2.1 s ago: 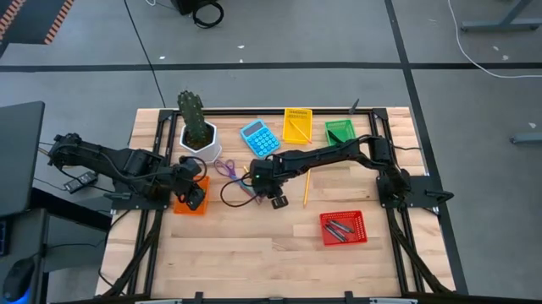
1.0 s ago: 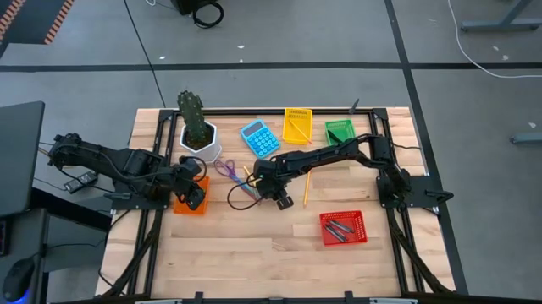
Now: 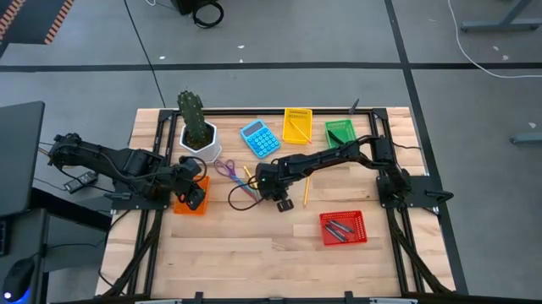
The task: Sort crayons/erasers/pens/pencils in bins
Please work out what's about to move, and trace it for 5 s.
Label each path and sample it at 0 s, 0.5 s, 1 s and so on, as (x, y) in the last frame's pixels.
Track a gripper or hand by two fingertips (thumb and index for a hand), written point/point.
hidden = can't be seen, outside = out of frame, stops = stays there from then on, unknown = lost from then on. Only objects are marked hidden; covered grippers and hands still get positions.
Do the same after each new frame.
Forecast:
robot's left gripper: (203, 191)/(205, 194) (203, 191)/(205, 194) (203, 191)/(206, 195) (204, 191)/(206, 195) (203, 192)/(206, 196) (202, 195)/(205, 199) (202, 195)/(205, 198) (204, 191)/(207, 194) (206, 191)/(209, 195) (216, 191)/(219, 194) (219, 190)/(222, 193)
robot's right gripper: (272, 200)/(270, 195) (272, 199)/(271, 197) (283, 202)/(282, 200) (290, 200)/(290, 199) (322, 216)/(322, 215) (347, 225)/(348, 224) (345, 227)/(345, 225) (343, 226)/(343, 224) (343, 229)/(344, 226) (332, 221)/(334, 217) (310, 171)/(315, 171)

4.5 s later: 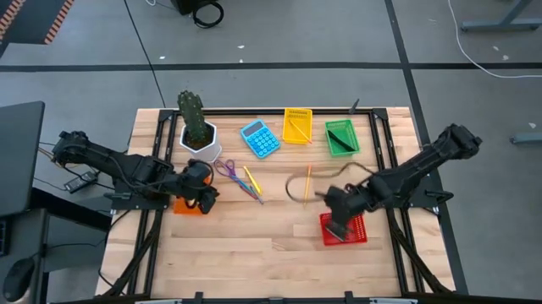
yellow pencil: (307, 186) (307, 186) (307, 186) (307, 186) (307, 186) (309, 186) (316, 185) (313, 185) (310, 184) (307, 184) (301, 169)
robot's left gripper: (216, 191)/(219, 194) (219, 190)/(222, 193) (214, 190)/(217, 193) (213, 188)/(216, 192) (213, 191)/(215, 194) (212, 193)/(214, 196) (212, 193)/(214, 196) (212, 193)/(214, 196) (211, 198)/(212, 200) stops
robot's right gripper: (332, 221)/(334, 217) (310, 171)/(315, 171) (297, 174)/(303, 173) (307, 171)/(313, 172) (307, 166)/(312, 167) (308, 168)/(311, 169) (307, 170)/(312, 170) (306, 174)/(310, 173) (308, 179)/(311, 178) (308, 177)/(310, 176) (294, 169)/(295, 168)

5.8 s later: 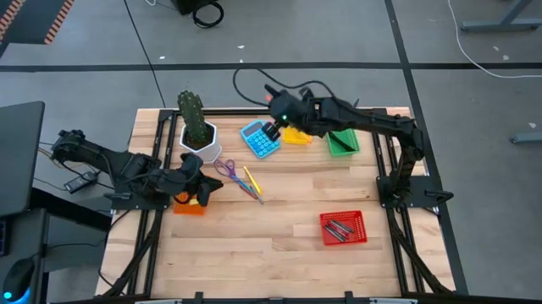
yellow pencil: (282, 113) (279, 125) (287, 128) (289, 128) (293, 127) stops
human hand: outside outside (321, 302)/(326, 298) (318, 295)/(324, 286) (318, 287)/(323, 274) (326, 279)/(328, 268) (327, 280)/(330, 269) (327, 280)/(330, 269) (323, 287)/(327, 277) (318, 296)/(322, 286) outside
robot's right gripper: (275, 112)/(276, 111) (272, 121)/(272, 119) (285, 141)/(284, 140) (275, 132)/(274, 130) (281, 131)/(280, 129) (284, 128)/(284, 127) (286, 131)/(286, 130) (287, 131)/(286, 130) (288, 133)/(285, 127) (279, 130)/(277, 122) (257, 151)/(259, 145)

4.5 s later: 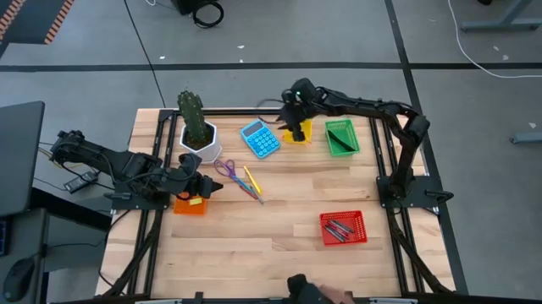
yellow crayon: (252, 180) (252, 180) (252, 180) (252, 180) (253, 181) (256, 182) (258, 182) (262, 179) (273, 164) (303, 148) (339, 136)
robot's left gripper: (220, 185)/(223, 186) (224, 184)/(226, 185) (229, 168)/(229, 170) (211, 159)/(210, 162) (211, 161)/(210, 165) (211, 168)/(210, 172) (211, 172)/(210, 176) (212, 173)/(210, 176) (212, 173)/(211, 176) (212, 173)/(211, 176) (212, 164)/(212, 167)
robot's right gripper: (279, 130)/(277, 122) (257, 151)/(259, 145) (244, 182)/(249, 177) (252, 183)/(257, 178) (253, 184)/(258, 179) (255, 187)/(260, 182) (260, 185)/(262, 183) (262, 182)/(264, 181) (271, 175)/(272, 174) (303, 145)/(305, 143) (341, 138)/(343, 137)

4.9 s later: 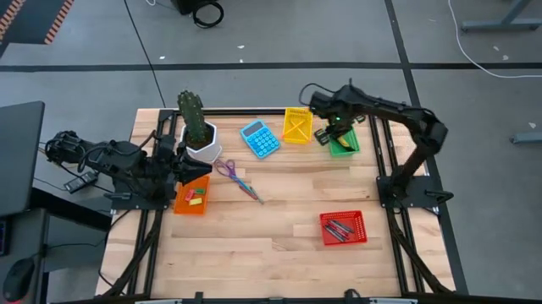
robot's left gripper: (212, 168)/(212, 170) (212, 156)/(212, 158) (211, 151)/(211, 153) (210, 150)/(211, 152) (210, 150)/(211, 152) (211, 151)/(211, 154) (209, 158)/(209, 160) (200, 158)/(199, 160) (200, 167)/(199, 168) stops
robot's right gripper: (335, 136)/(337, 135) (346, 143)/(347, 142) (341, 138)/(344, 136) (340, 138)/(343, 135) (326, 147)/(330, 145) (291, 158)/(294, 155) (254, 174)/(258, 171) (253, 197)/(256, 194) (257, 204)/(261, 201) (261, 203)/(265, 200) (264, 203)/(265, 201)

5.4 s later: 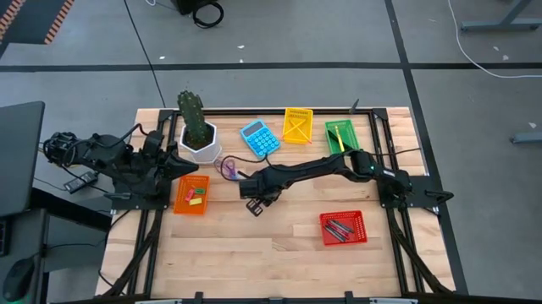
robot's left gripper: (199, 167)/(199, 168) (200, 168)/(199, 168) (201, 166)/(200, 167) (199, 144)/(199, 145) (212, 151)/(212, 152) (220, 154)/(221, 155) (221, 158)/(221, 159) (221, 164)/(222, 166) (214, 177)/(214, 179) (202, 169)/(202, 172) (200, 170)/(200, 172)
robot's right gripper: (266, 199)/(268, 198) (283, 193)/(285, 192) (323, 218)/(324, 217) (353, 230)/(354, 229) (349, 232)/(350, 230) (343, 229)/(345, 227) (340, 235)/(342, 230) (292, 206)/(295, 202) (255, 205)/(257, 201) (249, 204)/(252, 200) (252, 192)/(255, 188)

